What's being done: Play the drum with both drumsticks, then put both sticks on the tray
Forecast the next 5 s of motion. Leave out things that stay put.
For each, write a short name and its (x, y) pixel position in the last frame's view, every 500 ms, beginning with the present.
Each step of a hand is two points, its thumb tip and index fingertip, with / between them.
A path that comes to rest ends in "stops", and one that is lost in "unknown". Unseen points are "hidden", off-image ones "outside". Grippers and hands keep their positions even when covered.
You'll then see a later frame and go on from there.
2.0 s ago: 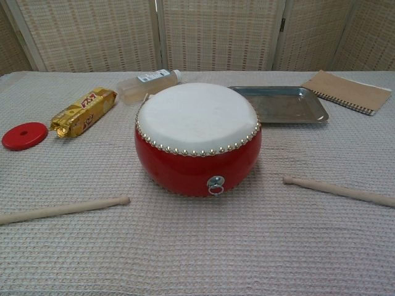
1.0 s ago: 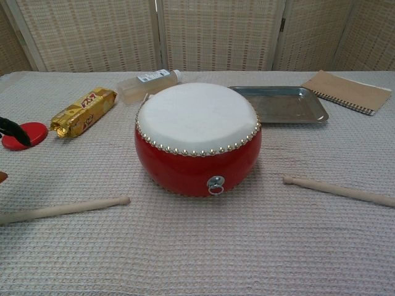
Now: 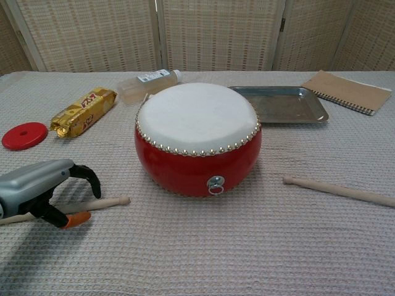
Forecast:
wooden drumstick: (63, 210) (64, 207) (63, 191) (46, 163) (25, 145) (9, 143) (1, 152) (0, 160) (0, 163) (0, 168) (0, 170)
left robot hand: (89, 215)/(98, 197) (90, 211)/(96, 195) (87, 191)/(91, 178) (57, 151)/(64, 144) (20, 127)/(29, 120) (2, 121)/(22, 114) (0, 127)/(9, 121) (0, 135)/(0, 129) (0, 142)/(0, 135) (0, 157)/(0, 154) (9, 169)/(0, 176)

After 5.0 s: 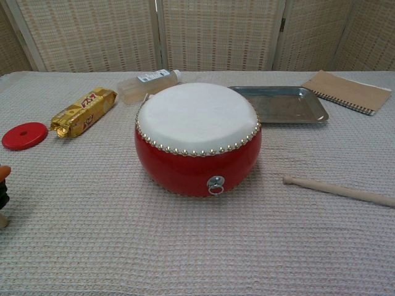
wooden drumstick: (0, 170) (0, 170) (0, 163) (0, 138) (0, 110) (0, 108) (0, 113) stops
wooden drumstick: (346, 192) (346, 192) (346, 192) (346, 192) (346, 192) (346, 192) (346, 192) (343, 181) (342, 149) (352, 111) (355, 99)
left robot hand: (9, 169)/(0, 176) (17, 181)/(3, 179) (17, 178)/(2, 176) (4, 161)/(0, 158) (3, 133)/(0, 128) (8, 126)/(0, 119) (11, 131)/(0, 125) (11, 134)/(0, 127) (8, 133)/(0, 126) (9, 134)/(0, 126) (13, 135)/(0, 129)
right robot hand: outside outside outside outside outside (356, 179)/(337, 145) (323, 189)/(312, 173) (315, 181)/(306, 171) (327, 144)/(317, 136) (359, 93)/(348, 84) (372, 73)/(354, 67)

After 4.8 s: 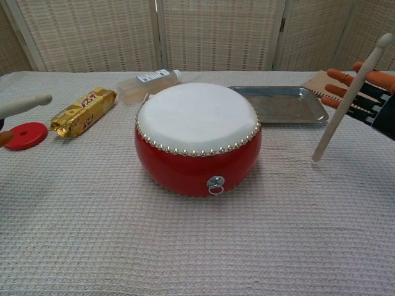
wooden drumstick: (0, 113) (0, 117) (0, 119) (0, 123) (0, 126) (0, 128) (0, 120) (8, 99) (56, 77) (102, 61) (124, 75)
wooden drumstick: (352, 97) (360, 103) (367, 124) (362, 122) (356, 116) (350, 109) (330, 109) (329, 97) (316, 52) (275, 41) (263, 64)
left robot hand: (12, 134)/(0, 128) (16, 136)/(1, 131) (17, 138)/(2, 133) (18, 142)/(2, 137) (18, 146)/(3, 140) (19, 147)/(3, 141) (23, 137)/(6, 132) (32, 116)/(13, 112) (67, 93)/(48, 90) (98, 78)/(81, 74) (114, 89)/(101, 85)
right robot hand: (367, 75)/(355, 65) (382, 69)/(352, 69) (376, 76)/(346, 79) (348, 90)/(336, 100) (319, 106)/(323, 120) (301, 124)/(316, 135) (299, 119)/(319, 127) (304, 106)/(325, 108) (300, 67)/(312, 62) (270, 58)/(275, 52) (261, 76)/(266, 70)

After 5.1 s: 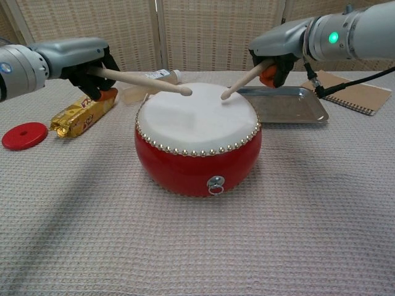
wooden drumstick: (127, 78) (136, 99) (124, 75) (127, 92) (129, 92) (130, 94) (129, 84) (131, 88) (126, 72) (107, 58) (81, 63)
wooden drumstick: (263, 67) (252, 55) (249, 70) (246, 59) (239, 54) (239, 47) (241, 60) (243, 56) (243, 63) (252, 60) (285, 50)
left robot hand: (116, 91)/(104, 87) (124, 110)/(114, 106) (112, 88)/(100, 84) (115, 103)/(104, 99) (118, 103)/(107, 99) (119, 105)/(108, 102) (117, 96)/(106, 92) (119, 102)/(108, 98) (113, 87)/(101, 84) (96, 75)/(82, 72) (73, 81)/(59, 77)
right robot hand: (261, 78)/(266, 72) (251, 68)/(256, 62) (246, 82)/(251, 76) (243, 72)/(248, 66) (236, 67)/(241, 61) (236, 61)/(241, 55) (239, 72)/(244, 67) (239, 70)/(244, 64) (238, 76)/(243, 71) (247, 73)/(252, 68) (279, 66)/(283, 59)

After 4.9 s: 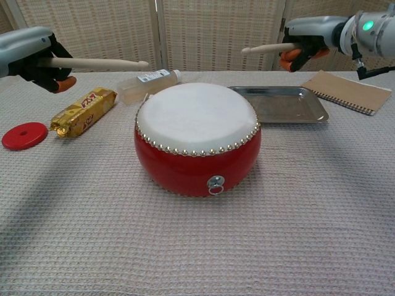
wooden drumstick: (83, 63) (69, 65) (60, 62) (60, 56) (67, 50) (95, 48) (123, 53) (150, 55) (163, 58) (167, 57) (168, 55)
wooden drumstick: (286, 47) (276, 74) (283, 89) (289, 99) (294, 112) (295, 118) stops
left robot hand: (75, 80)/(60, 77) (62, 83)/(47, 80) (54, 81)/(38, 77) (55, 76)/(39, 72) (62, 69)/(45, 66) (85, 65)/(70, 62) (108, 67)/(95, 63) (131, 68)/(119, 64) (142, 70)/(132, 65) (145, 73)/(135, 70) (144, 71)/(134, 69)
right robot hand: (281, 62)/(286, 56) (265, 88)/(267, 81) (272, 101)/(271, 92) (280, 111)/(272, 94) (279, 106)/(267, 76) (266, 82)/(249, 55) (246, 47)/(221, 21) (203, 58)/(181, 30) (172, 74)/(163, 60) (163, 68)/(162, 61) (164, 66)/(165, 59)

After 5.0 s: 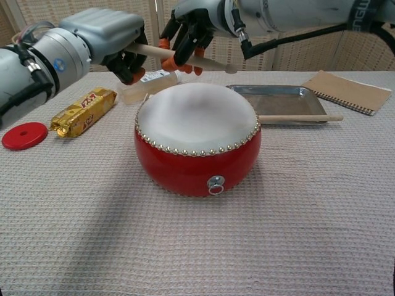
wooden drumstick: (168, 55) (174, 53) (178, 51) (181, 48) (185, 46) (204, 40) (255, 42) (297, 58) (296, 76) (293, 89) (294, 96)
left robot hand: (144, 71)/(134, 68) (144, 74)/(133, 72) (142, 76)/(131, 74) (136, 75)/(125, 73) (129, 75)/(119, 70) (116, 75)/(121, 42) (91, 73)/(105, 21) (68, 74)/(80, 23) (52, 79)/(61, 28) (46, 84)/(54, 35) (41, 84)/(49, 35)
right robot hand: (164, 67)/(165, 59) (168, 65)/(170, 57) (170, 63)/(172, 55) (172, 60)/(174, 52) (176, 57)/(179, 49) (196, 53)/(199, 44) (244, 55)/(246, 47) (287, 68)/(286, 61) (289, 85)/(288, 78) (288, 97)/(286, 90) (294, 102)/(289, 96)

